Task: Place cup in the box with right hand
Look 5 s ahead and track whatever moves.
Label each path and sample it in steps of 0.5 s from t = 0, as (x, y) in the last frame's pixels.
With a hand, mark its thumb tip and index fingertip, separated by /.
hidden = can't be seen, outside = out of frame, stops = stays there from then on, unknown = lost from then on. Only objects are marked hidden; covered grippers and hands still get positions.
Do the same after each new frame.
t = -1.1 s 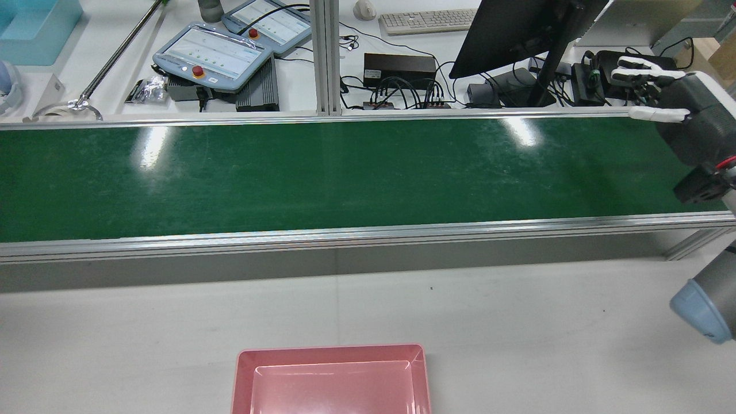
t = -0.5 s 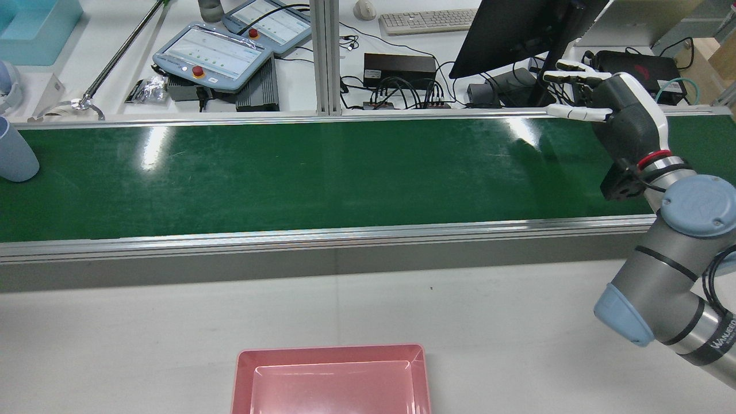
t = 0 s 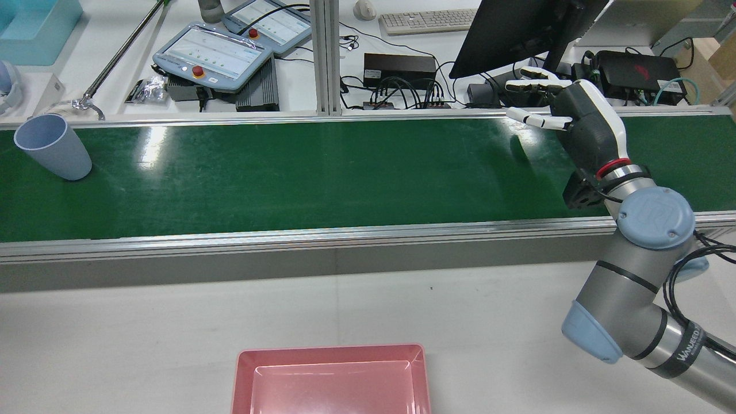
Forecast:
blue plastic cup: (54, 147) (121, 145) (180, 143) (241, 141) (302, 139) (362, 137) (421, 136) (477, 135) (515, 132) (532, 125) (524, 121)
right robot hand: (508, 112)/(506, 84) (505, 143)/(502, 97) (505, 146)/(503, 100) (505, 147)/(503, 99) (503, 148)/(500, 100) (501, 151)/(497, 102) (499, 153)/(494, 104) (496, 153)/(491, 106) (497, 149)/(494, 108) (506, 140)/(504, 106) (498, 140)/(490, 103)

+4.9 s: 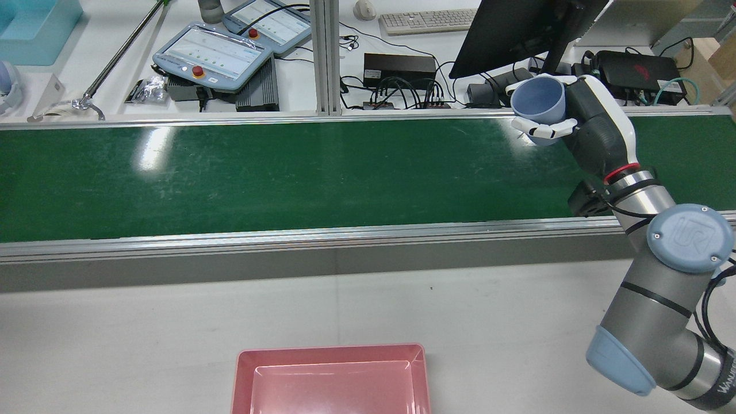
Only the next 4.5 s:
blue plastic cup: (539, 108) (477, 162) (436, 238) (396, 314) (366, 378) (379, 389) (385, 392) stops
right robot hand: (514, 123)/(507, 89) (449, 193)/(435, 148) (410, 269)/(394, 218) (370, 345)/(352, 287) (344, 408)/(318, 343) (383, 395)/(335, 315) (472, 308)/(428, 219) (560, 236)/(512, 160) outside outside

